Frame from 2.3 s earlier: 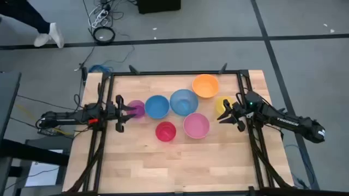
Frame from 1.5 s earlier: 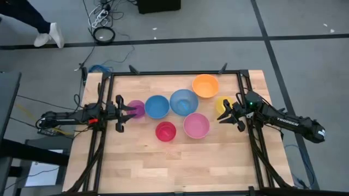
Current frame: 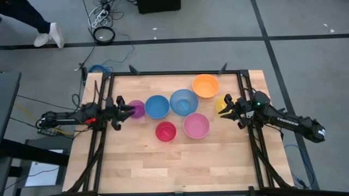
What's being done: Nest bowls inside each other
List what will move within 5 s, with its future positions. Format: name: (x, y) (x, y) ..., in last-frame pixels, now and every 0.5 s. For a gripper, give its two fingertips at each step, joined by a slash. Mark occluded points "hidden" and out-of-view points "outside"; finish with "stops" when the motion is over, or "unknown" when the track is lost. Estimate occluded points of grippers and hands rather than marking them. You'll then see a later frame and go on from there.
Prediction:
orange bowl: (206, 86) (206, 86) (206, 86) (206, 86) (206, 86) (206, 86) (206, 86) (206, 85) (211, 79) (194, 88) (184, 98)
translucent yellow bowl: (225, 106) (225, 106) (225, 106) (225, 106) (225, 106) (225, 106) (225, 106) (225, 106) (229, 111) stops
robot's left gripper: (135, 108)/(134, 112) (127, 100)/(126, 105) (128, 96)/(128, 101) (139, 94)/(141, 100) (146, 99)/(147, 105) (143, 99)/(144, 104) (137, 101)/(138, 106) (136, 99)/(137, 105) (137, 99)/(138, 104) (141, 96)/(142, 101) (141, 97)/(142, 102)
robot's right gripper: (221, 116)/(219, 113) (240, 118)/(238, 115) (247, 108)/(244, 105) (199, 89)/(200, 87) (201, 93)/(202, 92) (206, 95)/(209, 91) (205, 100)/(206, 96) (202, 99)/(204, 96) (207, 93)/(207, 93) (182, 101)/(182, 101) (182, 111)/(183, 109)

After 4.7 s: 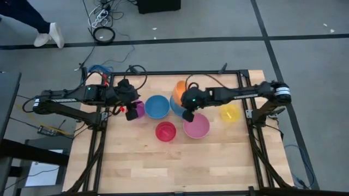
orange bowl: (185, 93) (183, 101) stops
pink bowl: (196, 126) (196, 126) (196, 126) (198, 127) (198, 127) (184, 102) stops
opaque blue bowl: (157, 107) (157, 107) (157, 107) (157, 107) (157, 107) (157, 107) (156, 107) (156, 107) (156, 107) (157, 101) (175, 100)
robot's left gripper: (141, 96)/(142, 102) (140, 97)/(142, 103) (137, 106)/(138, 111) (138, 109)/(139, 114) (139, 109)/(140, 114) (145, 107)/(146, 112) (145, 107)/(146, 112) (149, 116)/(148, 121) (152, 116)/(151, 121) (154, 114)/(154, 114) (175, 114)/(175, 114)
robot's right gripper: (181, 106)/(181, 106) (187, 112)/(188, 108) (205, 122)/(207, 117) (203, 119)/(205, 115) (202, 117)/(202, 117) (188, 93)/(188, 93) (188, 94)/(191, 91) (196, 91)/(200, 86) (201, 101)/(204, 96) (201, 101)/(205, 96) (208, 100)/(211, 95)

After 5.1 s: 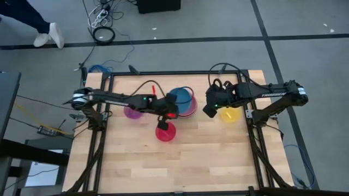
opaque blue bowl: (179, 100) (183, 102) (184, 104) stops
robot's left gripper: (177, 113)/(177, 113) (183, 107)/(182, 111) (182, 110)/(181, 115) (181, 108)/(181, 112) (185, 112)/(185, 116) (186, 109)/(186, 113) (186, 115)/(186, 119) (186, 117)/(186, 121) (176, 108)/(176, 113) (140, 92)/(141, 97) (132, 95)/(134, 100)
robot's right gripper: (209, 100)/(212, 96) (212, 102)/(215, 98) (213, 102)/(216, 98) (223, 103)/(227, 99) (223, 104)/(227, 100) (223, 103)/(227, 100) (222, 103)/(227, 100) (222, 103)/(226, 100) (227, 109)/(231, 105) (224, 121)/(228, 118) (223, 122)/(226, 119)

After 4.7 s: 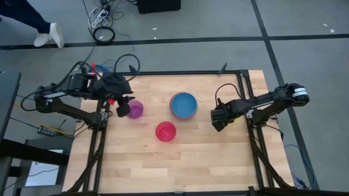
translucent yellow bowl: (231, 113) (231, 112) (206, 108) (182, 105) stops
translucent purple bowl: (134, 110) (134, 110) (134, 110) (134, 110) (134, 110) (137, 109) (148, 104) (160, 100) (170, 100) (180, 104) (184, 106)
robot's left gripper: (133, 93)/(135, 97) (131, 98)/(132, 103) (130, 107)/(130, 111) (129, 110)/(130, 115) (132, 113)/(133, 117) (134, 118)/(134, 122) (137, 116)/(138, 119) (147, 113)/(147, 113) (174, 110)/(174, 110) (180, 110)/(180, 112) (175, 107)/(176, 112)
robot's right gripper: (223, 122)/(227, 119) (222, 119)/(223, 119) (189, 109)/(189, 109) (179, 115)/(180, 112) (193, 105)/(196, 100) (197, 105)/(201, 100) (197, 105)/(201, 100) (197, 104)/(201, 99) (204, 105)/(207, 100) (204, 111)/(207, 106) (203, 115)/(206, 110)

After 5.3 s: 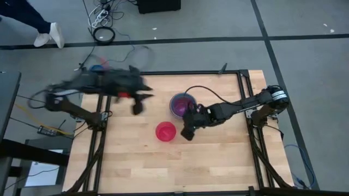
red bowl: (166, 132) (166, 132) (166, 132) (166, 132) (166, 132) (168, 133) (170, 136) (173, 131) (177, 113) (180, 102) (179, 103)
robot's left gripper: (152, 90)/(153, 96) (135, 90)/(136, 95) (138, 92)/(139, 98) (138, 92)/(139, 97) (137, 92)/(139, 98) (137, 98)/(139, 103) (139, 101)/(141, 106) (141, 101)/(142, 106) stops
robot's right gripper: (184, 125)/(187, 120) (182, 111)/(185, 108) (182, 120)/(185, 116) (177, 136)/(179, 132) (174, 133)/(177, 129) (173, 133)/(176, 128) (174, 133)/(176, 131) (174, 122)/(174, 122) (184, 93)/(184, 93) (183, 103)/(186, 99) (185, 102)/(189, 98)

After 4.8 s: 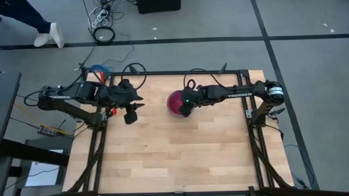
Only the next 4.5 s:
robot's left gripper: (143, 99)/(144, 104) (143, 99)/(144, 104) (118, 79)/(118, 86) (106, 80)/(107, 86) (124, 88)/(127, 92) (128, 94)/(130, 98) (131, 99)/(133, 102) stops
robot's right gripper: (184, 104)/(187, 100) (188, 97)/(191, 93) (205, 98)/(205, 91) (238, 96)/(237, 88) (223, 105)/(222, 99) (217, 109)/(217, 104) (215, 116)/(214, 110) stops

